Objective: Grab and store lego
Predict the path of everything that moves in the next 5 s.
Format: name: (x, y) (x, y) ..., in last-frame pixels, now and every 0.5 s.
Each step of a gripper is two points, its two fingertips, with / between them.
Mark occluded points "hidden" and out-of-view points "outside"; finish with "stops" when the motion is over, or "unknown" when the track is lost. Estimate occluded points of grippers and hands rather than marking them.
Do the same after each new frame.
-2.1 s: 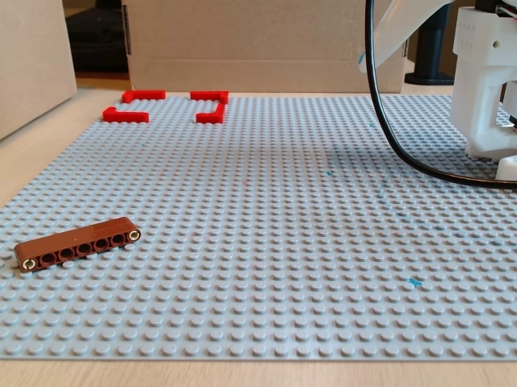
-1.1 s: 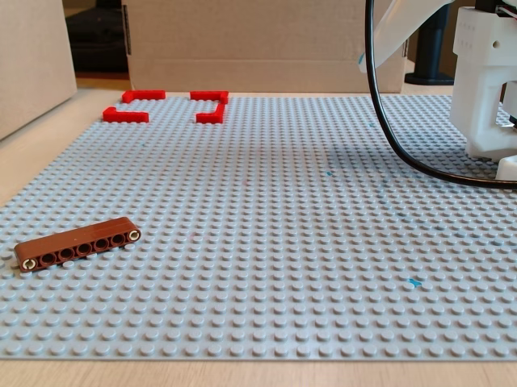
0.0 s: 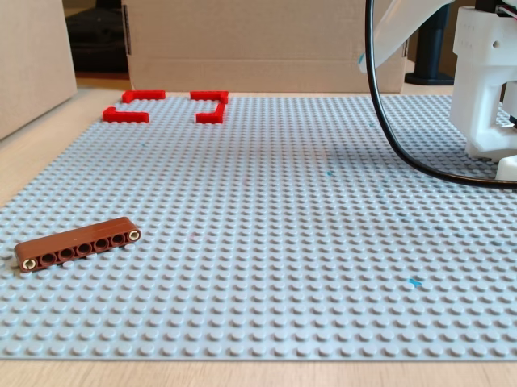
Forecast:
brown Lego Technic beam: (78, 244) (78, 244) (78, 244) (78, 244) (78, 244) (78, 244) (78, 244) (78, 244) (76, 247) (74, 253) (103, 240)
white robot gripper: (364, 71)/(360, 65) (364, 72)/(360, 65) (368, 45)/(363, 40) (278, 24)/(272, 19) (160, 74)/(151, 68) (108, 152)/(96, 146) (94, 207)/(80, 200) (92, 238)/(74, 219) (89, 267)/(64, 233) (62, 277)/(42, 246) (93, 262)/(71, 239)

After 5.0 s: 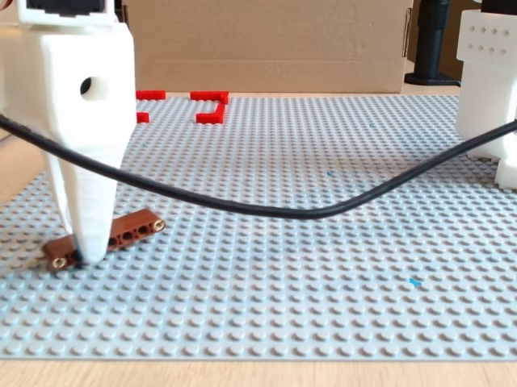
brown Lego Technic beam: (103, 240) (50, 114) (124, 46) (170, 14) (175, 38) (173, 84) (173, 103) stops
white robot gripper: (93, 262)/(71, 239) (30, 130)/(24, 115) (106, 56)/(103, 46) (157, 22)/(154, 13) (163, 45)/(160, 37) (162, 92)/(160, 84) (169, 84)/(166, 75) (158, 27)/(158, 22) (283, 6)/(280, 4) (327, 25)/(323, 21) (350, 53)/(346, 48)

